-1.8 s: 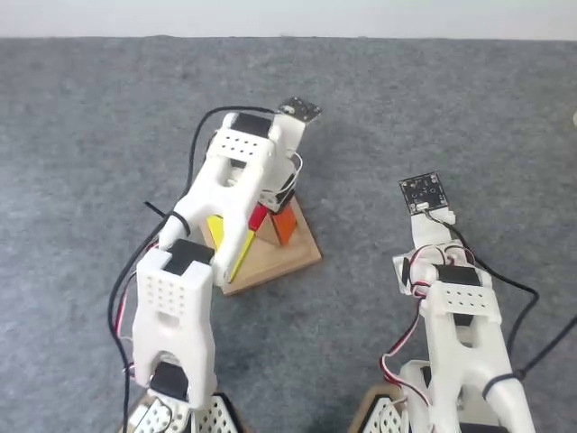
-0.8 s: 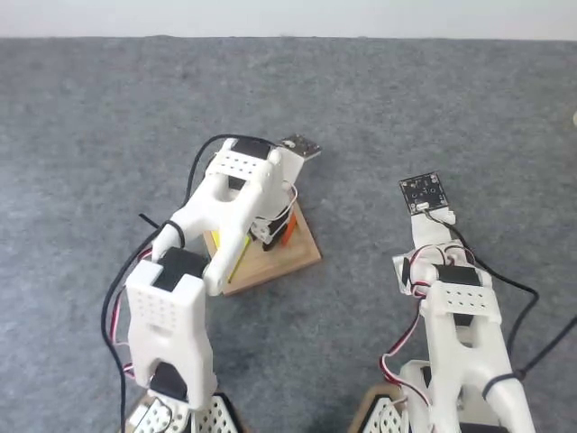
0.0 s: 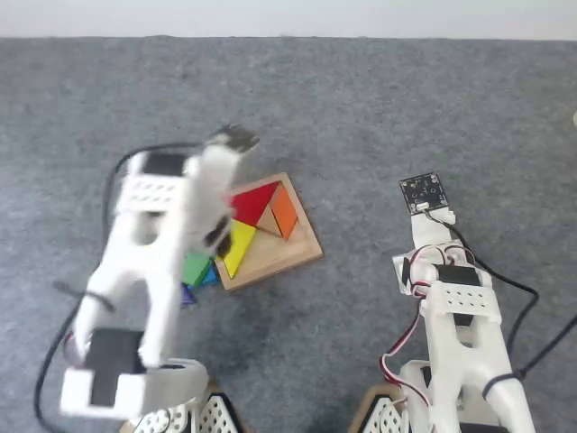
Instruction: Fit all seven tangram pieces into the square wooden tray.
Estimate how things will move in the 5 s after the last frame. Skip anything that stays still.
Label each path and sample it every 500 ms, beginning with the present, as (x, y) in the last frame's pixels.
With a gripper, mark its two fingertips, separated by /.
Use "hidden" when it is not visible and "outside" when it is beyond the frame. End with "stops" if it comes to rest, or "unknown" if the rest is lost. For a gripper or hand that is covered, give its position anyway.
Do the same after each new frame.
green square: (192, 268) hidden (183, 262) (168, 255) (160, 252) (160, 248) (161, 245) (164, 243) (170, 238) (173, 234) (174, 233)
left gripper: (206, 246)/(223, 255) (196, 276)/(215, 288) (181, 262)/(198, 270) (169, 254)/(187, 262) (162, 253)/(180, 262) (163, 250)/(181, 258) (163, 247)/(182, 254) (158, 249)/(176, 255) (160, 248)/(178, 254) (146, 241)/(165, 245) (118, 233)/(138, 233)

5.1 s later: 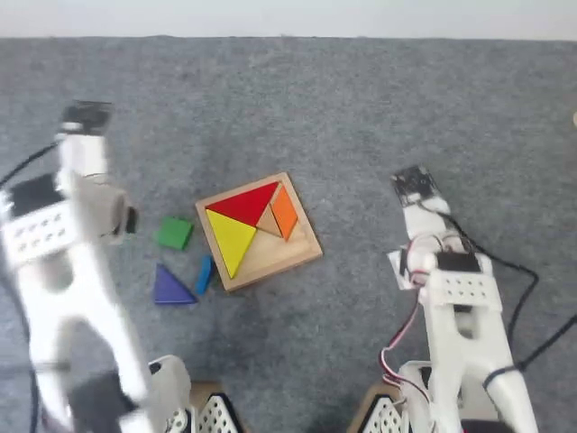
left gripper: (113, 231)/(133, 231) (23, 281)/(38, 273) outside outside outside outside outside outside outside outside outside
right gripper: (425, 270)/(408, 274) (319, 217)/(301, 227) (238, 220)/(218, 237) (190, 225)/(168, 246) (183, 231)/(165, 258) (186, 227)/(171, 254) (191, 226)/(176, 252) (203, 197)/(185, 220) (260, 203)/(243, 227) (279, 220)/(266, 247) (274, 222)/(262, 251)

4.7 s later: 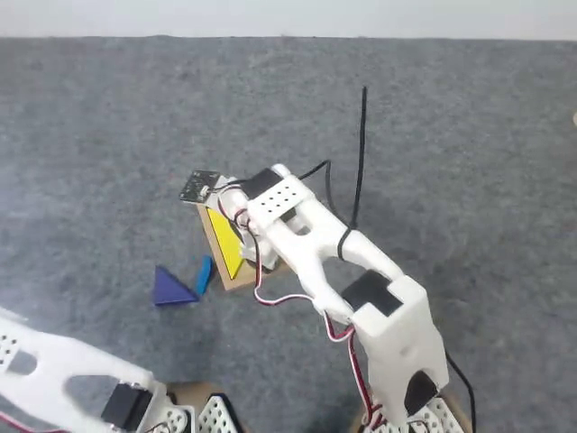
square wooden tray: (258, 230) (261, 219) stops
large yellow triangle: (231, 238) (236, 231) stops
right gripper: (274, 227)/(263, 255) (273, 219)/(261, 248) (230, 239)/(214, 260) (215, 264)/(190, 272) (214, 271)/(187, 274) (211, 272)/(187, 275) (207, 272)/(186, 277) (204, 272)/(186, 278) (229, 260)/(210, 265) (225, 244)/(203, 259) (216, 257)/(192, 273)

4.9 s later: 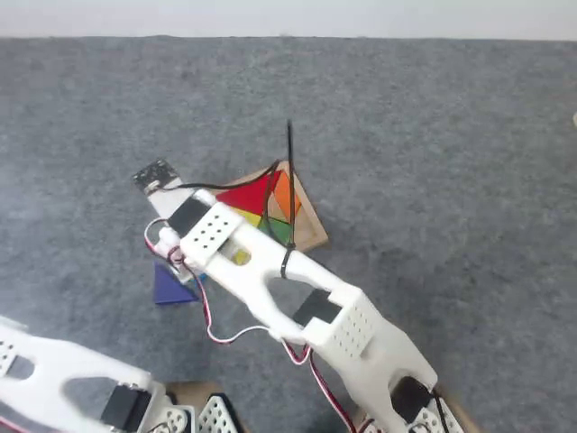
square wooden tray: (263, 218) (263, 218) (263, 218) (263, 218) (263, 218) (271, 211) (277, 206) stops
large red triangle: (252, 194) (252, 194) (252, 194) (252, 194) (252, 194) (259, 187) (264, 182) stops
large yellow triangle: (238, 227) (238, 227) (238, 227) (238, 227) (238, 227) (246, 219) (251, 214) stops
orange parallelogram: (288, 198) (288, 198) (288, 198) (288, 198) (288, 198) (294, 189) (298, 184) stops
small tan triangle: (275, 209) (275, 209) (275, 209) (275, 209) (275, 209) (282, 202) (287, 197) stops
green square: (273, 234) (273, 234) (273, 234) (273, 234) (273, 234) (281, 226) (286, 220) stops

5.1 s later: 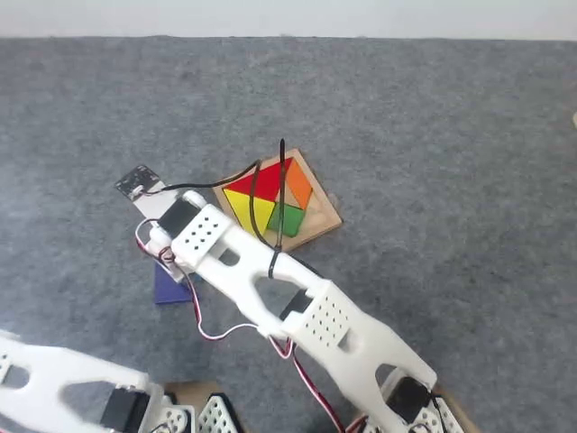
small light blue triangle: hidden hidden (288, 244) (270, 247) (268, 245) (269, 243) stops
dark blue triangle: (170, 289) (170, 289) (170, 289) (170, 289) (170, 289) (170, 289) (170, 289) hidden hidden (142, 292) (139, 291)
right gripper: (206, 257)/(190, 272) (215, 242)/(207, 262) (279, 230)/(291, 247) (266, 234)/(275, 252) (265, 232)/(274, 250) (264, 230)/(274, 251) (213, 253)/(218, 279) (175, 275)/(175, 303) (167, 278)/(167, 307) (191, 251)/(187, 275) (255, 180)/(235, 198)

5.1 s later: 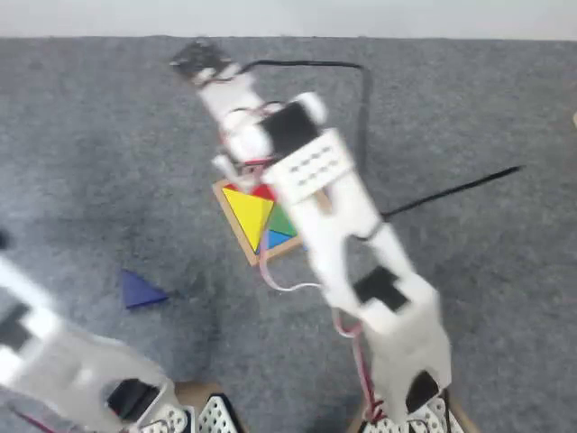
left gripper: outside (106, 279)/(145, 278) (119, 292)/(160, 290) (118, 295)/(157, 285) (124, 301)/(162, 279) (132, 305)/(170, 283) (130, 303)/(166, 282) (115, 293)/(140, 276) (118, 290)/(149, 280) (124, 292)/(158, 284) (121, 291)/(153, 285)
right gripper: (268, 166)/(244, 182) (424, 229)/(402, 236) (418, 273)/(398, 281) stops

